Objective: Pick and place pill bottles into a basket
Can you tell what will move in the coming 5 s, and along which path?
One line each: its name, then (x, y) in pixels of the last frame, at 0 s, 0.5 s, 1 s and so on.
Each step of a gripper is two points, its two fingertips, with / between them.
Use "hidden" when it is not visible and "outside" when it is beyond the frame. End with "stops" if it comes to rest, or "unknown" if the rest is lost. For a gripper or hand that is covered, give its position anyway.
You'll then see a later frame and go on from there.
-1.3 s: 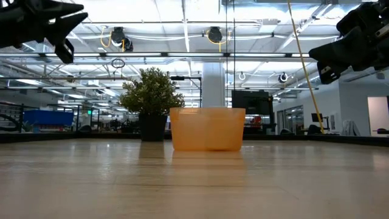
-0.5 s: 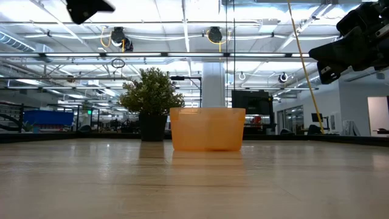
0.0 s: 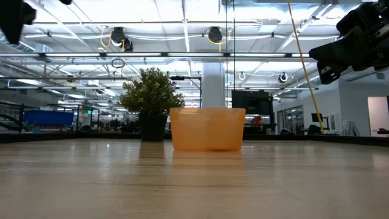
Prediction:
white pill bottle: hidden hidden hidden hidden hidden hidden hidden hidden hidden (47, 119) (100, 88)
robot's left gripper: (15, 46)/(11, 26) outside outside outside outside outside outside outside outside (19, 111)/(17, 110) (98, 83)/(98, 79)

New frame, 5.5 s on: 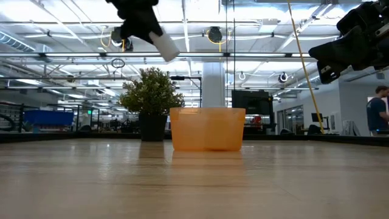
white pill bottle: (163, 44) (181, 77) (191, 109) (187, 128) (188, 130) stops
robot's left gripper: (158, 44)/(161, 37) (188, 74)/(191, 67) (186, 108)/(188, 105) (185, 122)/(187, 121) (184, 121)/(186, 121) (178, 91)/(179, 87) (118, 73)/(103, 63) outside outside outside outside

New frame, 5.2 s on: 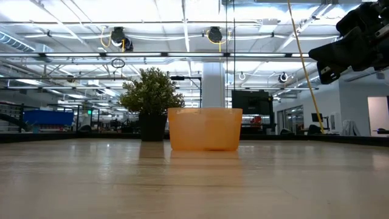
white pill bottle: hidden hidden hidden hidden hidden hidden (115, 83) (174, 63) (184, 91) (191, 121) (204, 123)
orange plastic basket: (205, 129) (205, 129) (205, 129) (205, 129) (205, 129) (205, 129) (205, 129) (205, 129) (205, 129) (200, 128) (196, 129)
robot's left gripper: outside outside outside outside outside outside (115, 79)/(115, 76) (174, 63)/(182, 56) (181, 93)/(188, 88) (178, 120)/(186, 118) (178, 121)/(188, 119)

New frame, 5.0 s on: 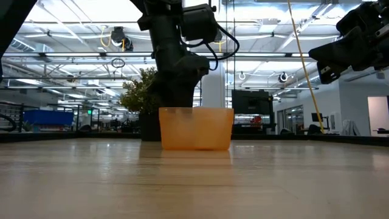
robot's left gripper: (178, 121)/(188, 119) (187, 90)/(198, 84) (161, 47)/(161, 46) outside outside (122, 59)/(122, 58) (104, 75)/(104, 75) (90, 72)/(90, 72) (88, 55)/(87, 55) stops

